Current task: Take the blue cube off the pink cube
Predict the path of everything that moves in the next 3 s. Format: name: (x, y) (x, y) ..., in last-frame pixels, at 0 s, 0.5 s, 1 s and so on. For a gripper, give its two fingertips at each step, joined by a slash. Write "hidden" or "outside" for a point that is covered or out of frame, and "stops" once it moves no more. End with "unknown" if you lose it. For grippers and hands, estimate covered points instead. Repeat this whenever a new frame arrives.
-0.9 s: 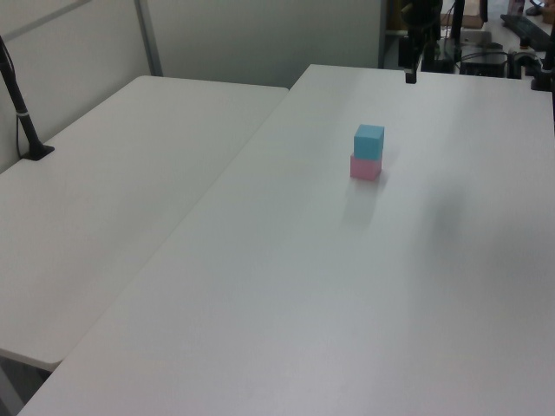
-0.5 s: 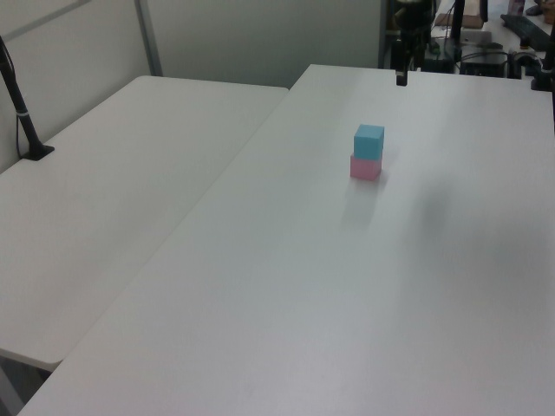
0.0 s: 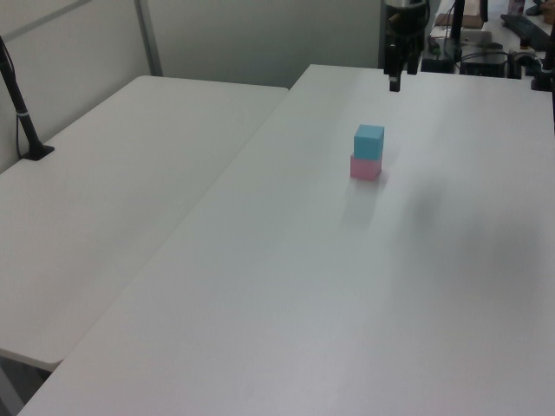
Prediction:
blue cube: (369, 143) (369, 143) (368, 143) (357, 151) (343, 184) (334, 219) (334, 220)
gripper: (412, 75)/(396, 91) (388, 103)/(374, 119) (376, 135)/(365, 151) (366, 134)/(360, 145) (343, 186)/(335, 199) (338, 216)/(329, 232) (355, 166)/(338, 187)

